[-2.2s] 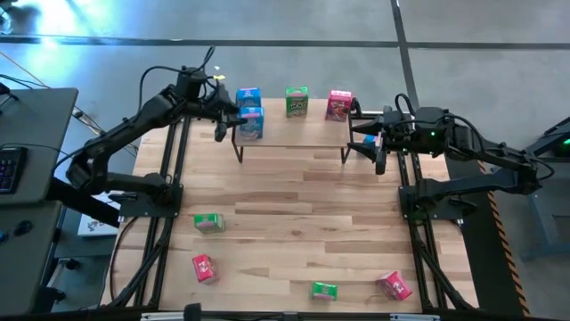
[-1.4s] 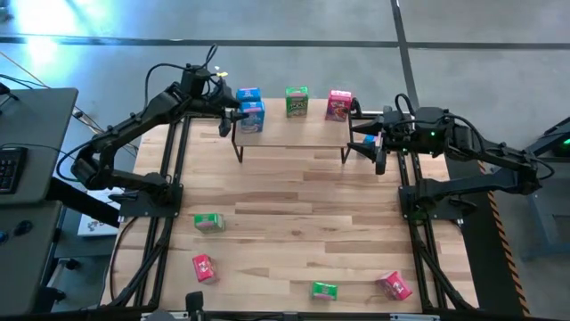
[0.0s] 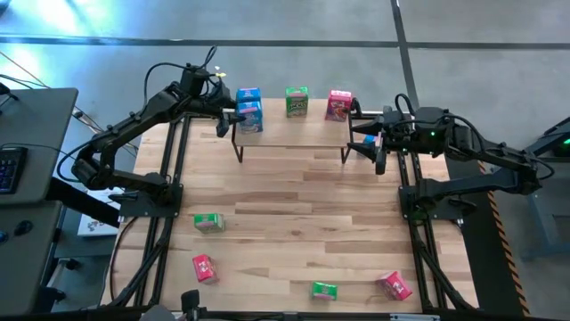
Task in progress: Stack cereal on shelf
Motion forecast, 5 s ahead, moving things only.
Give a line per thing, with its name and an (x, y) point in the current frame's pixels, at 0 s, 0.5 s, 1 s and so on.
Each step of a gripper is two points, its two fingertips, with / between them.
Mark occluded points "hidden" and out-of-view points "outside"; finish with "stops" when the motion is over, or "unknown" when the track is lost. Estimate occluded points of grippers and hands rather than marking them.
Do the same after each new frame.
robot's left gripper: (243, 109)/(245, 119) (237, 102)/(240, 114) (233, 108)/(236, 121) (250, 129)/(250, 145) (271, 161)/(270, 177) (291, 198)/(289, 216) (308, 231)/(306, 249) (312, 253)/(311, 271) (309, 274)/(306, 292) (317, 282)/(311, 303) (321, 283)/(316, 303)

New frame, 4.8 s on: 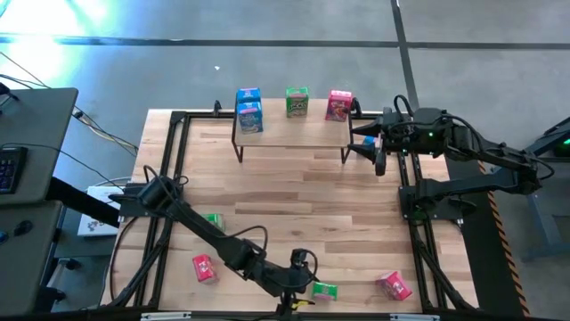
green cereal box: (324, 291) (324, 291) (324, 291) (324, 290) (325, 289) (323, 269) (319, 236) (316, 203) (309, 165) (299, 134) (295, 123)
robot's left gripper: (319, 283)/(314, 303) (321, 282)/(317, 302) (322, 282)/(318, 302) (323, 280)/(319, 298) (324, 282)/(320, 295) (324, 276)/(322, 287) (323, 244)/(322, 255) (317, 201)/(316, 212) (307, 155)/(307, 165) (297, 124)/(297, 133) (292, 113)/(291, 122)

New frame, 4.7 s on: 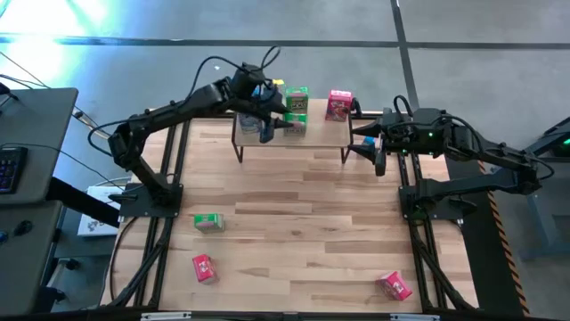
robot's left gripper: (293, 117)/(293, 126) (292, 113)/(291, 122) (293, 111)/(293, 120) (291, 112)/(292, 120) (291, 111)/(292, 120) (291, 107)/(292, 118) (289, 103)/(290, 115) (283, 99)/(285, 111) (277, 106)/(279, 119) (279, 113)/(281, 126) (281, 117)/(284, 129)

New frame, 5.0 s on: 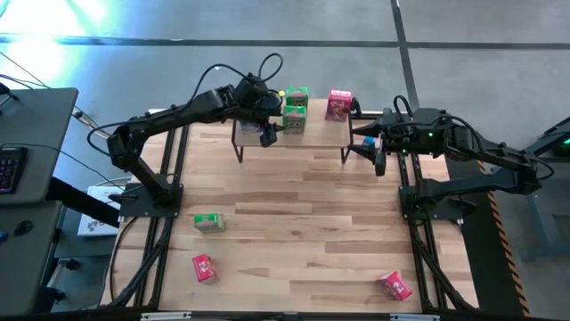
robot's left gripper: (281, 117)/(284, 129) (282, 113)/(285, 126) (291, 122)/(293, 135) (296, 132)/(298, 145) (298, 134)/(300, 146) (299, 133)/(301, 146) (294, 128)/(296, 142) (286, 126)/(289, 140) (282, 137)/(285, 152) (283, 146)/(285, 160) (278, 141)/(281, 155)
robot's right gripper: (348, 146)/(351, 132) (348, 146)/(351, 132) (348, 146)/(351, 132) (348, 146)/(351, 132) (348, 146)/(351, 132) (348, 146)/(351, 132) (348, 146)/(351, 132) (348, 146)/(351, 132) (348, 143)/(351, 134) (350, 159)/(349, 154) (354, 169)/(351, 164)

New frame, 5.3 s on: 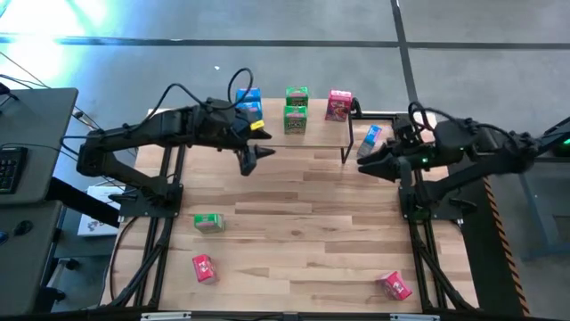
robot's left gripper: (272, 138)/(275, 152) (264, 129)/(268, 142) (265, 129)/(268, 142) (265, 129)/(268, 142) (266, 127)/(269, 141) (268, 124)/(272, 138) (268, 124)/(272, 138) (269, 124)/(272, 137) (269, 124)/(272, 137) (268, 122)/(272, 135) (265, 112)/(270, 124)
robot's right gripper: (359, 169)/(357, 163) (360, 203)/(367, 194) (370, 236)/(381, 226) (385, 267)/(398, 257) (394, 288)/(407, 279) (395, 296)/(408, 287) (395, 294)/(408, 284) (396, 295)/(408, 286) (394, 296)/(403, 289) (381, 290)/(389, 283) (359, 270)/(366, 263)

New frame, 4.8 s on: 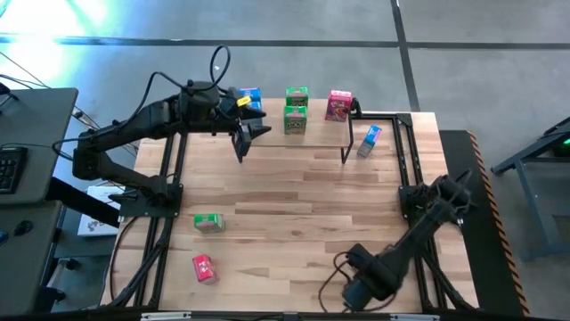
pink cereal box: hidden hidden hidden (313, 172) (320, 151) (332, 121) stops
robot's right gripper: (368, 278)/(375, 271) (343, 254)/(350, 247) (329, 218)/(334, 210) (319, 185)/(322, 177) (331, 153)/(333, 144) (345, 125)/(345, 116) (350, 121)/(351, 112) (348, 125)/(348, 116) stops

